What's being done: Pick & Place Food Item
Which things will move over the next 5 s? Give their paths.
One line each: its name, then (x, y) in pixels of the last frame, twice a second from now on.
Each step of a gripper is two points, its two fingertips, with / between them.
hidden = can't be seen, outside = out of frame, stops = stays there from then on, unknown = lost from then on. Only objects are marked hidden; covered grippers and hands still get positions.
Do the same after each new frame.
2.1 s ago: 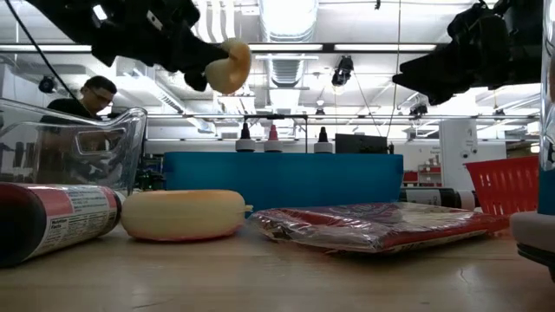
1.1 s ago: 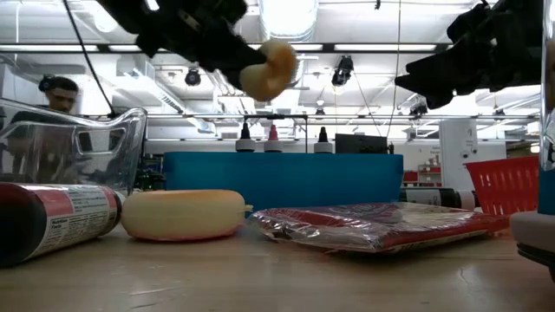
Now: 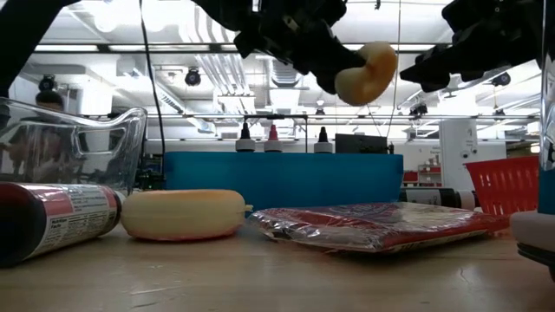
plain tan donut: (367, 74) (379, 65) (379, 65) (376, 67) (382, 62) (385, 62) (388, 61) (408, 80) (449, 80) (508, 95) hidden
robot's left gripper: (363, 66)/(363, 65) (376, 57)/(376, 57) (376, 58)/(376, 57) (374, 59)/(374, 58) (374, 57)/(374, 57) (374, 56)/(374, 56) (376, 47)/(370, 41) (373, 37)/(361, 23) (342, 39)/(326, 23) (305, 28)/(292, 12) (261, 13)/outside
robot's right gripper: (419, 67)/(402, 76) (423, 56)/(403, 65) (409, 59)/(393, 65) (387, 66)/(369, 73) (392, 61)/(382, 65) (391, 65)/(390, 65) (394, 69)/(393, 69) (400, 78)/(400, 78) (452, 81)/(452, 82) (508, 96)/(507, 96) outside

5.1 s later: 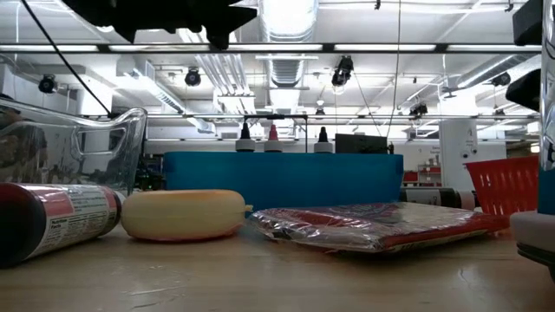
robot's left gripper: (258, 14)/outside (252, 11)/outside (242, 7)/outside (234, 15)/(224, 2) (215, 29)/(206, 18) (202, 50)/(196, 39) (198, 66)/(198, 58) (190, 91)/(189, 79) (164, 136)/(168, 122) (132, 152)/(137, 144) (129, 172)/(132, 166)
robot's right gripper: outside outside outside/(551, 163) (550, 141)/(510, 147) (466, 58)/(445, 67) outside (393, 32)/(389, 44) (389, 36)/(386, 50) (387, 50)/(383, 62) (391, 52)/(386, 63) (394, 53)/(387, 65)

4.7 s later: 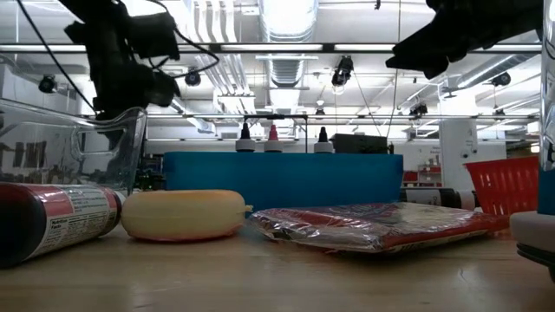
chocolate frosted donut: hidden hidden hidden hidden hidden (147, 185) (178, 146) (211, 111) (248, 84) (283, 62) (315, 62)
robot's left gripper: (132, 162)/(136, 154) (123, 175)/(126, 170) (113, 191)/(115, 189) (114, 204)/(115, 203) (133, 200)/(133, 200) (145, 185)/(145, 185) (175, 145)/(176, 145) (214, 106)/(214, 106) (247, 63)/(247, 63) (279, 62)/(279, 62) (314, 60)/(314, 60)
robot's right gripper: (392, 52)/(386, 64) (394, 52)/(387, 64) (397, 45)/(390, 58) (397, 45)/(390, 58) (397, 45)/(390, 58) (397, 45)/(390, 58) (396, 45)/(389, 57) (393, 38)/(386, 51) (385, 24)/(381, 36) (364, 43)/(365, 53) (357, 50)/(359, 60)

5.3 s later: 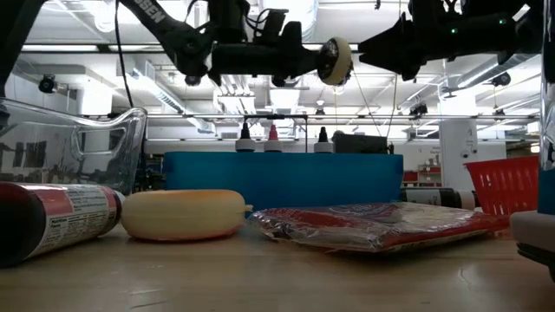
chocolate frosted donut: (335, 62) (339, 56) (340, 55) (339, 55) (340, 56) (341, 56) (341, 53) (347, 54) (363, 62) (381, 42) (382, 42)
robot's left gripper: (330, 59)/(330, 59) (336, 53)/(336, 53) (337, 53)/(337, 53) (337, 53)/(337, 52) (337, 54)/(337, 54) (337, 53)/(337, 53) (338, 54)/(339, 52) (319, 40)/(319, 35) (307, 53)/(303, 47) (301, 59)/(298, 55) (290, 41)/(287, 35)
robot's right gripper: (357, 49)/(358, 59) (357, 51)/(359, 61) (355, 39)/(356, 50) (331, 49)/(334, 59) (337, 51)/(340, 60) (340, 57)/(340, 57) (341, 61)/(341, 61) (347, 57)/(347, 57) (363, 62)/(363, 62) (381, 43)/(381, 43) (383, 43)/(383, 43)

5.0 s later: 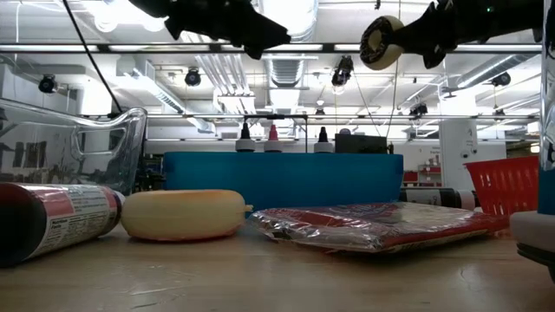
chocolate frosted donut: (382, 42) (384, 46) (387, 43) (391, 43) (416, 48) (466, 49) (509, 70) (545, 96) hidden hidden hidden
robot's left gripper: (290, 41)/(287, 35) (246, 22)/(241, 16) (191, 40)/(188, 32) (175, 59)/(170, 49) (175, 62)/(170, 53) stops
robot's right gripper: (383, 43)/(383, 43) (385, 46)/(385, 46) (386, 42)/(386, 42) (393, 42)/(392, 42) (416, 55)/(416, 55) (477, 39)/(477, 39) (525, 64)/(524, 64) outside outside outside outside

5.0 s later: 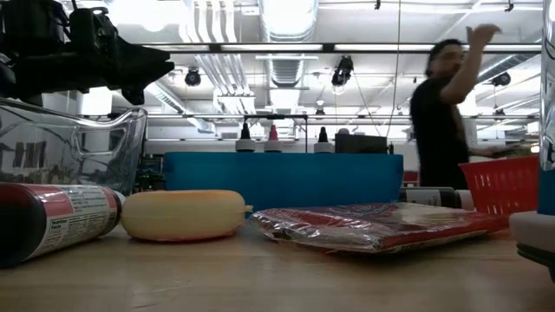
chocolate frosted donut: hidden (553, 140) (531, 149) stops
red plastic basket: (515, 190) (508, 191) (495, 192) stops
dark bottle with white label: (432, 200) (430, 200) (415, 198) stops
robot's left gripper: (175, 66)/(170, 56) (175, 66)/(170, 56) (175, 65)/(170, 55) (175, 64)/(169, 55) (175, 65)/(169, 55) (175, 66)/(170, 56) (175, 67)/(170, 57) (190, 79)/(187, 70) (198, 70)/(197, 62) (197, 81)/(195, 74) (200, 80)/(200, 73)
robot's right gripper: outside outside outside/(552, 150) (542, 117)/(527, 130) (477, 51)/(465, 63) outside outside/(420, 6) outside/(418, 15) (452, 14)/(433, 28) (453, 31)/(438, 44) (445, 42)/(434, 53)

